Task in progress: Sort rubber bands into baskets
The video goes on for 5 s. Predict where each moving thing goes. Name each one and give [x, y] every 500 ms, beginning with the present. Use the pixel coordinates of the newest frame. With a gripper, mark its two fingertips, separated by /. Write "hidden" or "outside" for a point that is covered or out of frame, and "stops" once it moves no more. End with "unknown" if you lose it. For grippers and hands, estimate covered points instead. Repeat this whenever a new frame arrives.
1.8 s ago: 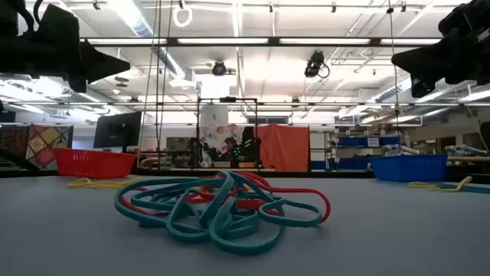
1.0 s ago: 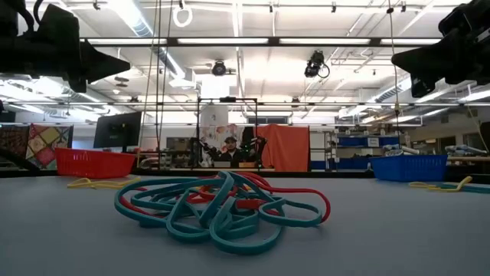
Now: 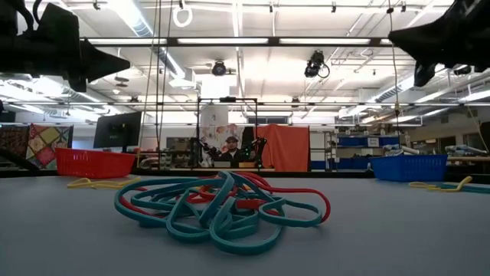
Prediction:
yellow rubber band: [440, 186] [440, 186] [440, 186] [440, 186] [440, 186] [440, 186] [426, 177] [394, 157] [378, 151] [378, 139] [379, 125]
teal rubber band: [464, 188] [464, 188] [464, 188] [464, 188] [464, 188] [464, 188] [459, 186] [420, 174] [395, 167] [392, 167] [389, 168]
robot's left gripper: [129, 64]/[129, 64] [128, 60]/[128, 59] [134, 75]/[134, 74] [147, 95]/[147, 91] [163, 97]/[162, 94] [171, 106]/[170, 104] [174, 103]/[176, 100] [174, 101]/[176, 99] [172, 110]/[173, 108] stops
robot's right gripper: [387, 40]/[386, 42] [377, 97]/[377, 99] [360, 111]/[363, 116] [389, 139]/[391, 141] [419, 172]/[419, 169] [419, 189]/[418, 185] [422, 182]/[422, 182] [380, 125]/[380, 125] [376, 121]/[376, 121] [381, 107]/[381, 107] [389, 87]/[389, 87]

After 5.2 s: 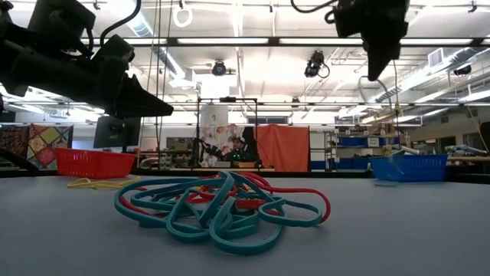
yellow rubber band: [379, 119] [381, 114] [384, 110] [386, 106] [345, 100] [315, 81] [311, 78] [310, 78] [321, 83] [331, 94] [354, 138]
teal rubber band: [388, 169] [391, 170] [395, 171] [398, 172] [368, 168] [310, 154] [312, 151] [308, 151] [315, 148] [315, 141] [301, 92]
robot's left gripper: [171, 113]/[173, 110] [173, 108]/[174, 106] [174, 106]/[175, 104] [175, 102]/[176, 99] [220, 79]/[220, 76] [277, 114]/[280, 110] [306, 133]/[313, 130] [305, 137]/[311, 135] [304, 146]/[305, 146] [310, 138]/[310, 137] [300, 75]/[300, 75]
robot's right gripper: [373, 81]/[373, 81] [385, 76]/[385, 76] [397, 87]/[397, 87] [381, 63]/[381, 64] [337, 50]/[337, 50] [315, 33]/[315, 33] [311, 33]/[311, 33] [309, 30]/[309, 30] [317, 42]/[317, 42] [338, 68]/[338, 68] [357, 102]/[357, 102]

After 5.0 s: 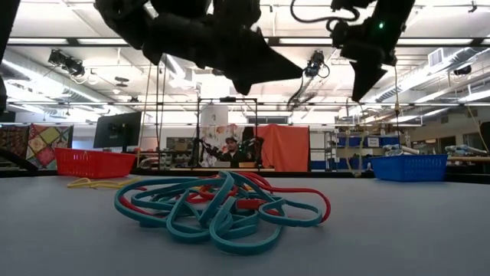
yellow rubber band: [354, 138] [374, 146] [393, 130] [395, 137] [398, 142] [395, 142] [402, 148] hidden hidden hidden [452, 188]
teal rubber band: [301, 92] [308, 117] [344, 186] stops
robot's left gripper: [300, 75]/[300, 75] [309, 83]/[310, 83] [338, 96]/[338, 96] [325, 117]/[326, 116] [298, 131]/[299, 129] [270, 116]/[271, 111] [238, 114]/[236, 108] stops
robot's right gripper: [357, 102]/[357, 102] [379, 108]/[379, 108] [399, 101]/[399, 101] [401, 108]/[401, 108] [401, 125]/[407, 120] [391, 123]/[395, 120] [406, 119]/[405, 122] outside outside outside [447, 107]/[447, 108]

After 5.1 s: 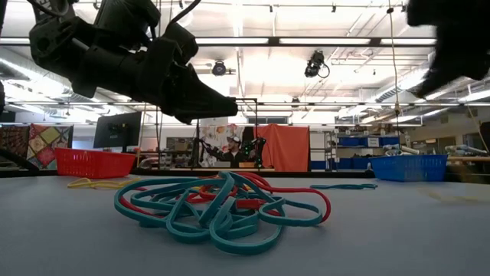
yellow rubber band: [452, 188] [390, 123] [392, 127] [397, 138] [401, 152] hidden hidden hidden hidden hidden hidden
yellow rubber band: [103, 183] [103, 183] [103, 183] [103, 183] [103, 183] [103, 183] [103, 183] [100, 183] [96, 183] [95, 184] [134, 173]
robot's left gripper: [237, 112]/[237, 108] [237, 112]/[237, 108] [237, 112]/[237, 108] [236, 113]/[237, 110] [235, 118]/[236, 114] [214, 124]/[214, 120] [142, 178]/[143, 180] [129, 180]/[127, 183] [113, 175]/[110, 177] [107, 184]/[105, 184] [149, 171]/[149, 171]
robot's right gripper: [414, 93]/[415, 93] [379, 91]/[380, 91] [398, 97]/[398, 97] [413, 99]/[413, 99] [403, 113]/[408, 111] [379, 113]/[391, 111] [334, 119]/[340, 125] [325, 139]/[331, 145] [318, 140]/[324, 147] [316, 138]/[321, 146] [305, 117]/[309, 127]

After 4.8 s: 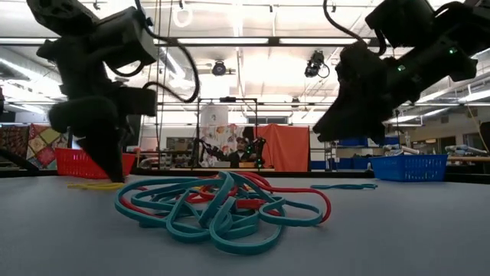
yellow rubber band: [97, 186] [190, 155] [206, 147] [222, 140] [251, 143] [286, 147] [357, 133] [401, 141] [401, 148] hidden hidden
robot's left gripper: [123, 184]/[123, 184] [196, 136]/[196, 136] [225, 118]/[225, 118] [226, 119]/[226, 119] [225, 120]/[225, 120] [219, 128]/[220, 126] [220, 127]/[220, 126] [218, 136]/[218, 135] [220, 132]/[221, 131] [218, 135]/[219, 134] [225, 160]/[226, 160]
robot's right gripper: [312, 128]/[317, 138] [297, 99]/[301, 110] [255, 102]/[262, 114] [230, 120]/[237, 129] [239, 116]/[239, 116] [292, 121]/[292, 121] [365, 108]/[365, 108] [412, 127]/[412, 127] [419, 140]/[425, 136] [376, 132]/[385, 129] [340, 115]/[345, 118]

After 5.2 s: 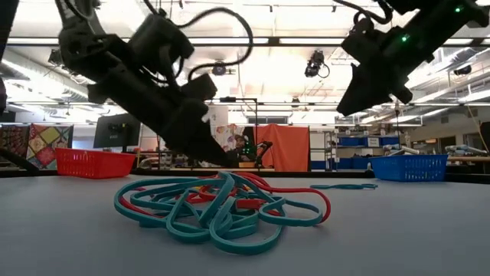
yellow rubber band: [225, 189] [225, 189] [239, 182] [263, 169] [272, 162] [282, 156] [289, 155] [309, 106] [372, 125] [380, 134] [387, 144]
robot's left gripper: [229, 168]/[232, 169] [232, 190]/[233, 192] [240, 182]/[240, 182] [260, 150]/[260, 150] [268, 130]/[268, 129] [273, 109]/[273, 108] [274, 113]/[274, 110] [258, 113]/[260, 104] [244, 107]/[247, 100] [242, 104]/[246, 96] [241, 102]/[244, 95]
robot's right gripper: [339, 111]/[344, 114] [340, 105]/[345, 109] [335, 120]/[339, 123] [292, 125]/[293, 128] [286, 128]/[286, 127] [278, 117]/[279, 118] [283, 121]/[284, 121] [325, 78]/[325, 78] [373, 95]/[373, 95] [396, 117]/[396, 117] [405, 118]/[405, 118]

